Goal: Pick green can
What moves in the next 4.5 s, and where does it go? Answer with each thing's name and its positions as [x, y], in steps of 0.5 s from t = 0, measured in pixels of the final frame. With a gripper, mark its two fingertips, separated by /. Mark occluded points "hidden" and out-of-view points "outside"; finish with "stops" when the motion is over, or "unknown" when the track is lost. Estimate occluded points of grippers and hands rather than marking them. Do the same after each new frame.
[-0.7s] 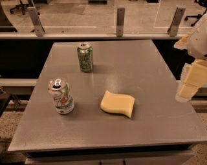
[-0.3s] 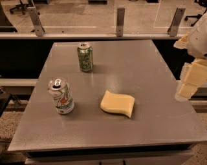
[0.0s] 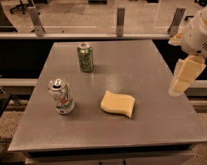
green soda can: [85, 57] [85, 57] [85, 57] [85, 57] [85, 57] [85, 57] [85, 58] [85, 57] [84, 53] [84, 48]
robot gripper: [174, 94]/[170, 42] [152, 84]/[153, 39] [130, 76]/[136, 37] [110, 69]/[120, 37] [94, 66]/[106, 38] [85, 64]/[96, 39] [80, 62]/[87, 45] [78, 59]/[82, 50] [79, 55]/[82, 48] [79, 50]/[82, 42]

